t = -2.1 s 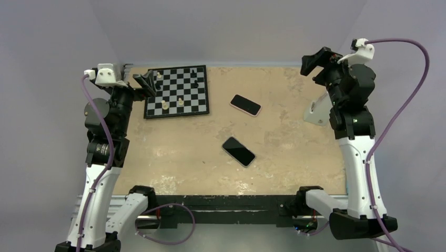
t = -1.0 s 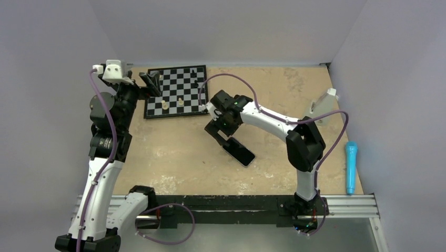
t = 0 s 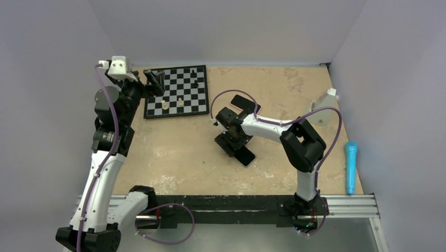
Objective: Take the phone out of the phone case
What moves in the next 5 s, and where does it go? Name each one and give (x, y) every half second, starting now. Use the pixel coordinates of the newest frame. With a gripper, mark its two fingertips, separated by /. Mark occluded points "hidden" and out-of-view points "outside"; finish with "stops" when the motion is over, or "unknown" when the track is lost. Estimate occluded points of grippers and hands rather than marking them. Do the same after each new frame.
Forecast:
black phone: (238, 152) (240, 139) (238, 124) (228, 120) (226, 120) (227, 119) (231, 120) (233, 121) (233, 121) (233, 116) (231, 116)
clear phone case with white ring: (238, 152) (240, 139) (238, 124) (228, 120) (226, 120) (227, 119) (231, 120) (233, 121) (233, 121) (233, 116) (231, 116)
robot's left gripper: (139, 71)/(163, 72) (168, 76)/(185, 73) (212, 99)/(222, 96) (218, 104)/(224, 102) (223, 108)/(224, 108) (225, 108)/(226, 108) (231, 109)/(232, 109) (233, 111)/(233, 111) (234, 112)/(234, 113) (210, 117)/(214, 121) (212, 134)/(215, 135)
robot's right gripper: (233, 155)/(245, 143) (229, 144)/(241, 138) (234, 117)/(246, 115) (222, 114)/(234, 112) (219, 116)/(232, 114) (226, 121)/(238, 114) (231, 125)/(238, 118) (233, 123)/(233, 120) (232, 120)/(232, 119) (233, 111)/(234, 111) (229, 115)/(230, 114)

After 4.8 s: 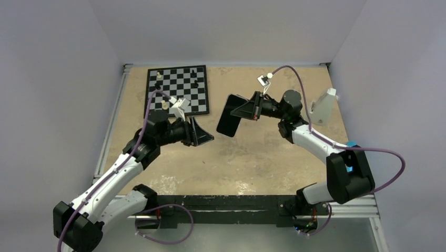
robot's left gripper: (208, 136)/(214, 137) (214, 132)/(216, 133) (214, 134)/(216, 134) (218, 137)/(218, 137) (220, 139)/(220, 139) (220, 142)/(220, 143) (222, 137)/(222, 139) (225, 136)/(226, 138) (223, 128)/(224, 128) (216, 127)/(217, 127) (210, 142)/(214, 144)
robot's right gripper: (231, 112)/(231, 112) (229, 115)/(229, 114) (229, 115)/(229, 115) (229, 117)/(229, 117) (233, 118)/(232, 118) (230, 119)/(229, 119) (229, 113)/(228, 113) (220, 109)/(219, 109) (220, 102)/(220, 102) (219, 99)/(219, 100) (223, 108)/(222, 109)

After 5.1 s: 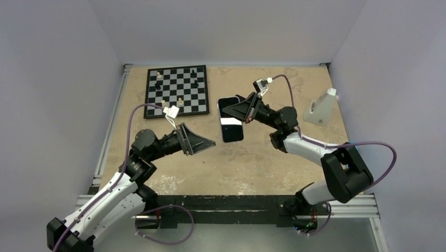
black phone: (231, 120) (231, 120) (231, 120) (229, 120) (225, 116) (208, 109) (206, 106) (203, 109) (185, 120) (165, 131) (150, 137)
clear phone case with white ring: (231, 120) (231, 120) (231, 120) (229, 120) (225, 116) (208, 109) (206, 106) (212, 104) (230, 95) (242, 100) (249, 106)
robot's left gripper: (213, 142)/(215, 142) (223, 142)/(224, 141) (225, 141)/(226, 140) (226, 134)/(227, 134) (224, 129)/(224, 129) (210, 121)/(210, 121) (209, 118)/(210, 117) (211, 118)/(211, 118) (203, 128)/(203, 128) (166, 142)/(166, 141) (158, 137)/(157, 136)
robot's right gripper: (223, 109)/(222, 109) (223, 109)/(223, 109) (223, 108)/(223, 109) (221, 111)/(221, 111) (220, 118)/(220, 118) (233, 128)/(232, 126) (220, 127)/(219, 126) (213, 116)/(213, 116) (221, 96)/(221, 97) (248, 117)/(249, 117) (251, 120)/(252, 121)

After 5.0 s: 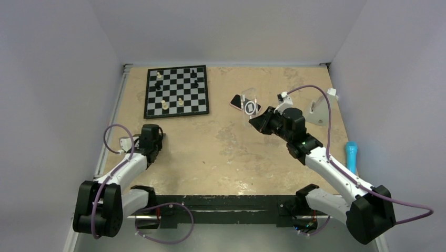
clear phone case with white ring: (249, 106) (249, 106) (247, 107) (250, 102) (252, 70) (250, 78) (249, 84) (249, 84) hidden (249, 84) (249, 84)
phone in pink case: (245, 105) (245, 105) (245, 105) (245, 105) (245, 105) (245, 105) (245, 106) (243, 107) (239, 108) (238, 108) (241, 115)
robot's left gripper: (157, 137)/(157, 136) (158, 143)/(157, 132) (151, 140)/(154, 120) (158, 90)/(176, 79) (159, 95)/(178, 90) (156, 93)/(175, 89) (158, 94)/(175, 89) (161, 94)/(178, 89) (163, 94)/(180, 90) (166, 96)/(183, 91) (181, 95)/(193, 89)
robot's right gripper: (251, 120)/(252, 121) (251, 121)/(252, 121) (250, 122)/(251, 122) (251, 115)/(253, 116) (251, 77)/(252, 78) (249, 86)/(252, 87) (247, 92)/(261, 96) (239, 107)/(254, 107) (233, 111)/(249, 106) (232, 108)/(243, 105) (235, 117)/(247, 114)

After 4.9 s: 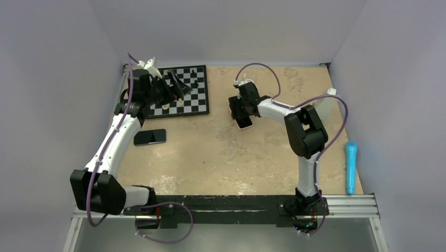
phone in pink case: (242, 116) (232, 113) (216, 110) (210, 111) (207, 113) (203, 117) (210, 116) (217, 117) (223, 125) stops
robot's left gripper: (177, 95)/(191, 89) (193, 100)/(200, 94) (194, 103)/(203, 99) (192, 104)/(203, 100) (194, 100)/(202, 97) (199, 102)/(201, 101) (206, 100)/(207, 99) (216, 102)/(217, 102) (226, 111)/(226, 111) (228, 112)/(228, 113) (202, 113)/(208, 115)
robot's right gripper: (234, 116)/(247, 112) (225, 112)/(237, 112) (205, 104)/(217, 104) (203, 107)/(216, 107) (201, 110)/(214, 111) (195, 114)/(208, 114) (199, 112)/(213, 111) (214, 120)/(226, 113) (224, 120)/(229, 116) (223, 126)/(223, 126) (223, 123)/(223, 123)

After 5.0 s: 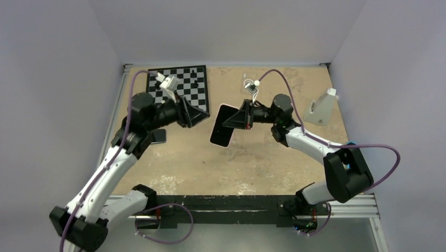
phone in pink case: (224, 125) (222, 125) (220, 126) (220, 125) (216, 127) (214, 129) (214, 129) (212, 128) (209, 124) (207, 120) (206, 111)
robot's left gripper: (204, 111)/(209, 114) (204, 135)/(208, 137) (209, 139)/(210, 140) (211, 143)/(211, 143) (210, 146)/(209, 147) (208, 150)/(208, 152) (210, 150)/(209, 152) (208, 151)/(208, 153) (206, 145)/(207, 146) (208, 138)/(208, 138) (199, 125)/(200, 125)
robot's right gripper: (223, 124)/(223, 123) (220, 123)/(220, 123) (219, 123)/(219, 123) (219, 124)/(219, 123) (213, 123)/(212, 123) (210, 126)/(209, 127) (210, 126)/(209, 126) (206, 126)/(205, 126) (201, 120)/(200, 120) (200, 116)/(200, 116) (198, 105)/(198, 106)

